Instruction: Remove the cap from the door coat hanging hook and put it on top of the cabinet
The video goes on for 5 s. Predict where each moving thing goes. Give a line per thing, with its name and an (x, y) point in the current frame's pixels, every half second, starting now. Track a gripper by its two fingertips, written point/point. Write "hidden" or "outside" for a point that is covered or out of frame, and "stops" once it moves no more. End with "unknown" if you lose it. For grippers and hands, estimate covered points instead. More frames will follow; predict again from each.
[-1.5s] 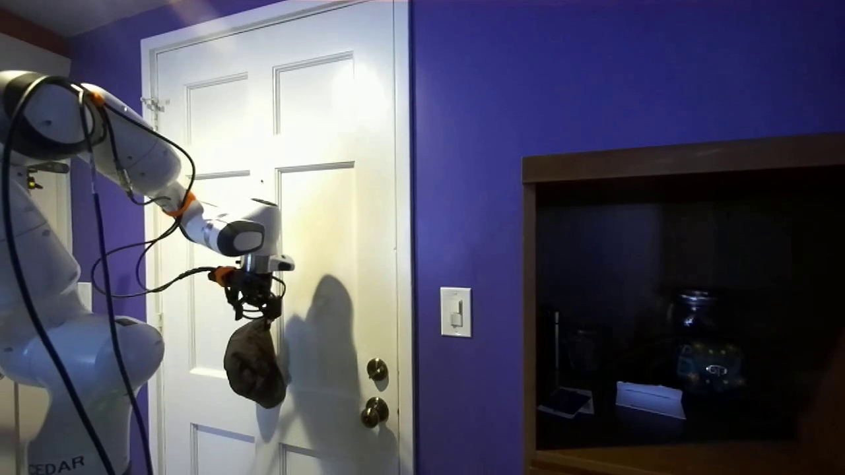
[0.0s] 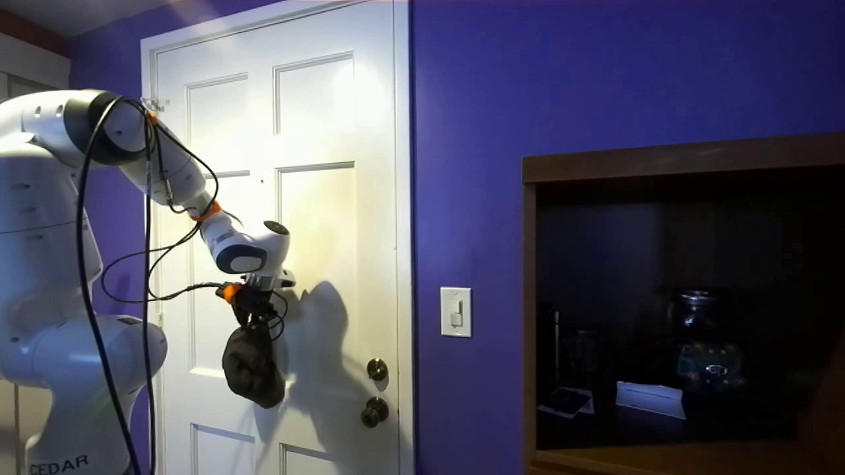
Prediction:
dark baseball cap: (252, 365) (251, 366) (250, 367) (249, 361) (249, 355) (248, 349) (248, 344) (251, 343) (269, 339) (284, 326) (298, 314)
gripper: (249, 332)/(243, 329) (247, 332)/(246, 331) (246, 329)/(245, 328) (250, 321)/(249, 321) (249, 311)/(248, 310) (245, 305)/(244, 305) (248, 300)/(247, 300) (248, 300)/(247, 300) (267, 296)/(265, 296) (290, 274)/(290, 273) (297, 264)/(297, 264)

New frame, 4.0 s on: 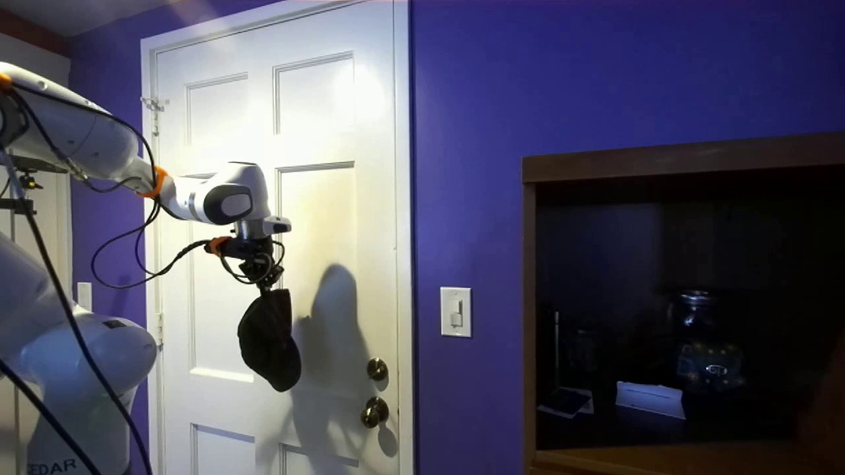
dark baseball cap: (269, 339) (284, 326) (298, 314) (314, 296) (332, 276) (346, 257) (356, 238) (366, 219) (395, 186) (407, 172) (414, 161)
gripper: (267, 296)/(265, 296) (290, 274)/(290, 273) (297, 264)/(297, 264) (298, 263)/(298, 262) (320, 233)/(319, 232) (335, 203)/(335, 203) (338, 195)/(338, 194) (348, 179)/(347, 178) (379, 130)/(378, 130) (395, 117)/(394, 117) (395, 117)/(395, 117)

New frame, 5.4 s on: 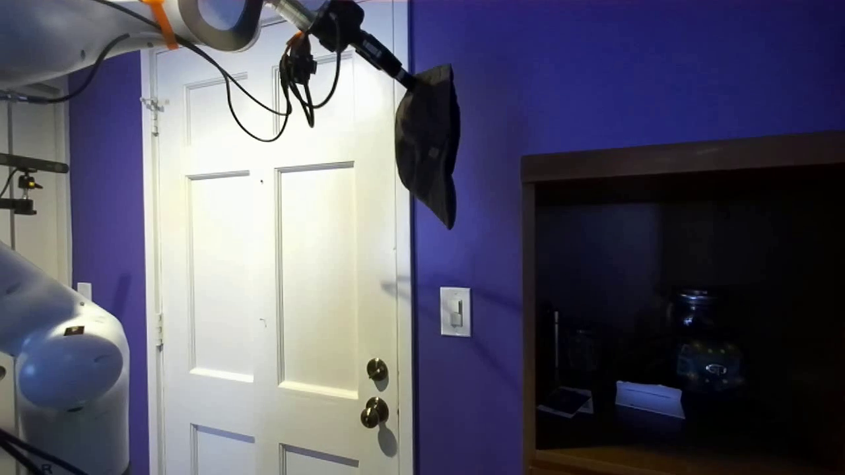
dark baseball cap: (428, 142) (476, 86) (497, 75) (505, 83) (513, 95) (522, 100) (530, 100) (552, 99) (587, 92) (613, 92) (638, 95)
gripper: (414, 85)/(413, 85) (459, 21)/(458, 21) (484, 1)/(483, 0) (484, 14)/(484, 13) (497, 41)/(497, 40) (526, 32)/(525, 31) (546, 27)/(545, 26) (578, 47)/(577, 45) (634, 29)/(633, 27) (665, 35)/(665, 32) (689, 43)/(689, 37)

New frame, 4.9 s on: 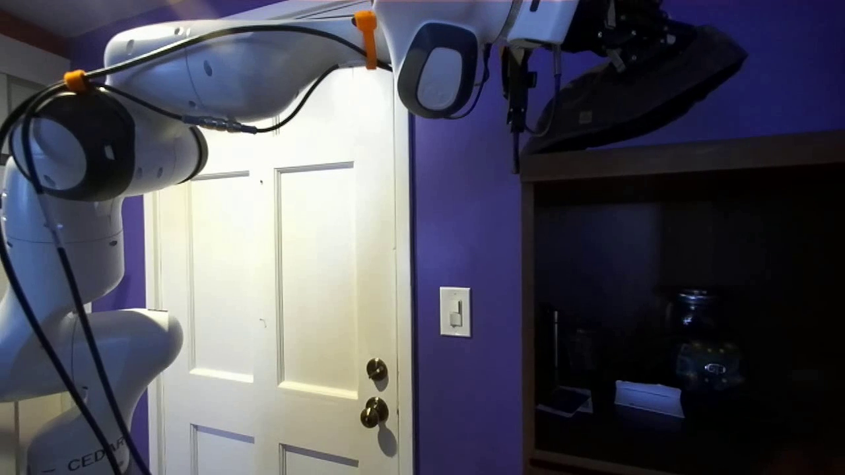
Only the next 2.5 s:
dark baseball cap: (636, 91) (646, 117) stops
gripper: (687, 39)/(687, 36) (691, 47)/(687, 12) (617, 48)/outside (520, 93)/(538, 63) (483, 93)/(498, 76) (480, 100)/(481, 93)

